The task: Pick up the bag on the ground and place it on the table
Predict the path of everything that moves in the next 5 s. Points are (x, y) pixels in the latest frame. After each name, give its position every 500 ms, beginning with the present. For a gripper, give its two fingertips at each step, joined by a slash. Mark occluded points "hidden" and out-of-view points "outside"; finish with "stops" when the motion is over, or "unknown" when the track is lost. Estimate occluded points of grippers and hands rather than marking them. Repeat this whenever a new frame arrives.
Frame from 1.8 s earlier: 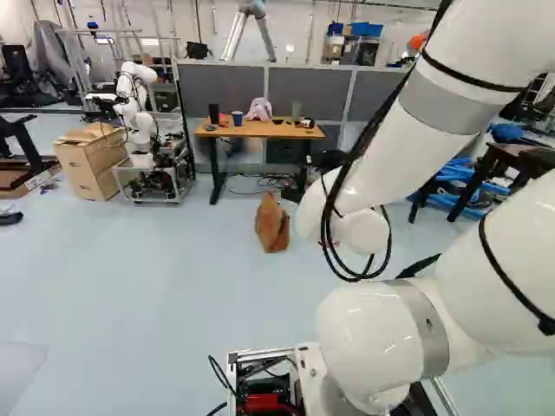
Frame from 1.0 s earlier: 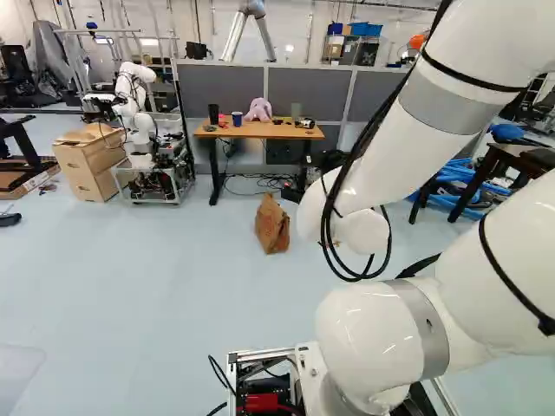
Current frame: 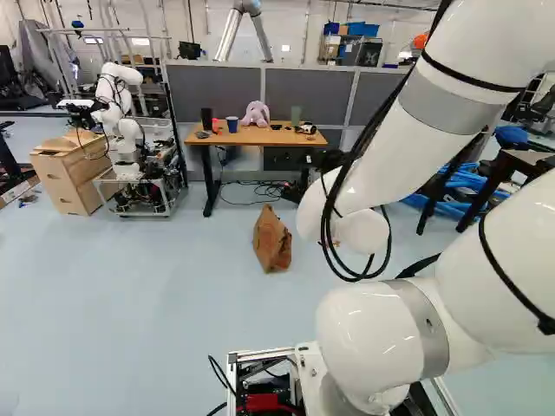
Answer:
brown paper bag: (272, 241) (272, 252) (273, 266) (274, 279) (275, 293) (276, 299) stops
robot's right gripper: (288, 188)/(326, 187) (288, 188)/(326, 187) (288, 188)/(326, 187) (288, 188)/(326, 187) (288, 188)/(326, 187) (288, 188)/(325, 186) (284, 186)/(320, 184) (275, 192)/(309, 189) (267, 202)/(299, 198) (266, 216)/(297, 211) (266, 227)/(296, 223)

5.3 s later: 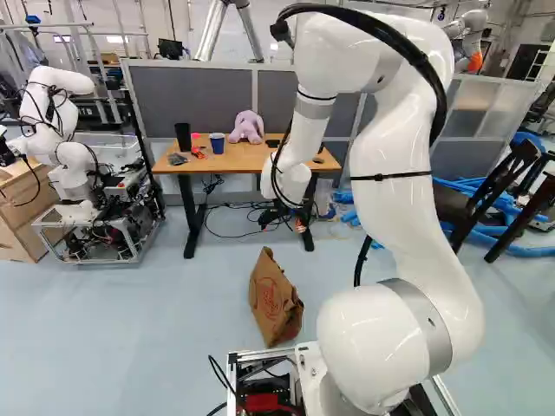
robot's right gripper: (266, 231)/(296, 227) (266, 238)/(295, 233) (266, 244)/(294, 239) (265, 250)/(293, 245) (265, 255)/(293, 250) (265, 261)/(292, 255) (265, 266)/(292, 261) (265, 271)/(291, 266) (265, 276)/(290, 270) (264, 280)/(290, 275) (264, 285)/(289, 279)

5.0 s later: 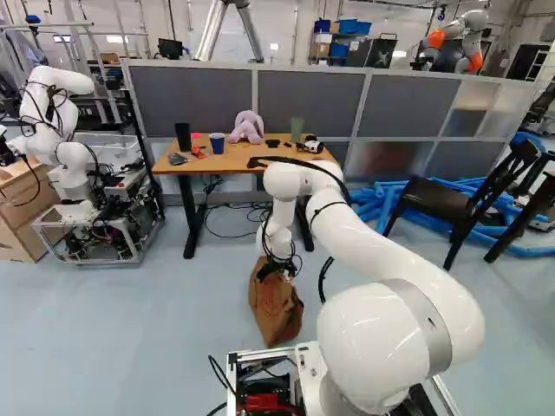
brown paper bag: (276, 299) (276, 299) (276, 301) (277, 302) (278, 298) (280, 293) (281, 288) (281, 282) (281, 277) (281, 271) (282, 266)
robot's right gripper: (264, 285)/(289, 279) (264, 286)/(289, 281) (271, 287)/(282, 284) (276, 285)/(277, 285) (277, 281)/(277, 281) (277, 277)/(278, 277) (277, 272)/(278, 272) (277, 267)/(278, 267) (278, 262)/(279, 262) (278, 257)/(279, 257) (279, 251)/(279, 251)

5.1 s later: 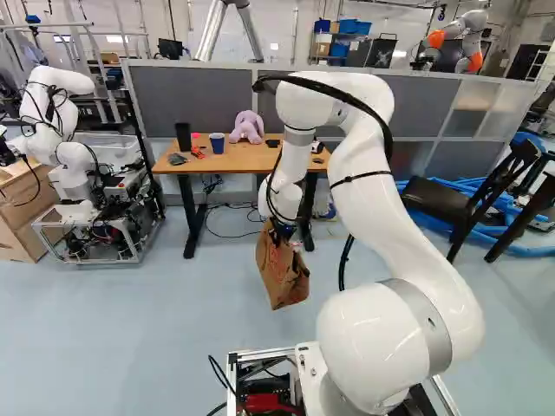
brown paper bag: (282, 265) (283, 261) (284, 257) (285, 252) (287, 250) (290, 247) (293, 244) (297, 241) (298, 233) (299, 223) (298, 212)
robot's right gripper: (279, 250)/(279, 250) (279, 245)/(280, 245) (280, 241)/(281, 241) (282, 237)/(283, 237) (284, 235)/(284, 234) (286, 232)/(287, 231) (288, 228)/(289, 228) (290, 224)/(291, 224) (292, 218)/(293, 218) (292, 206)/(293, 206) (291, 195)/(292, 195)

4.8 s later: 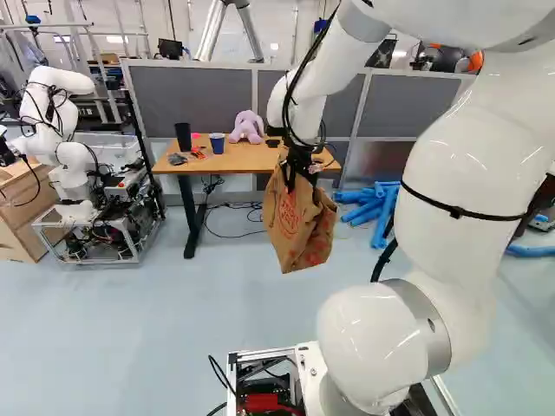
brown paper bag: (298, 216) (297, 205) (299, 197) (301, 189) (303, 182) (306, 175) (307, 170) stops
robot's right gripper: (291, 199)/(292, 199) (292, 189)/(293, 189) (292, 180)/(293, 180) (294, 172)/(295, 172) (295, 164)/(296, 164) (297, 155)/(298, 155) (298, 150)/(299, 150) stops

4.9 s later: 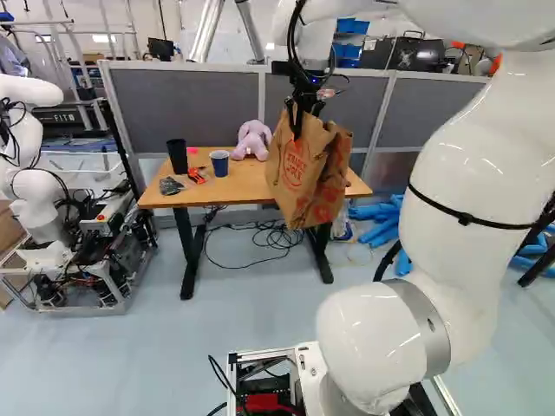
brown paper bag: (307, 170) (307, 170) (307, 170) (307, 170) (308, 169) (311, 165) (313, 163) (314, 161) (313, 159) (310, 156) (307, 154)

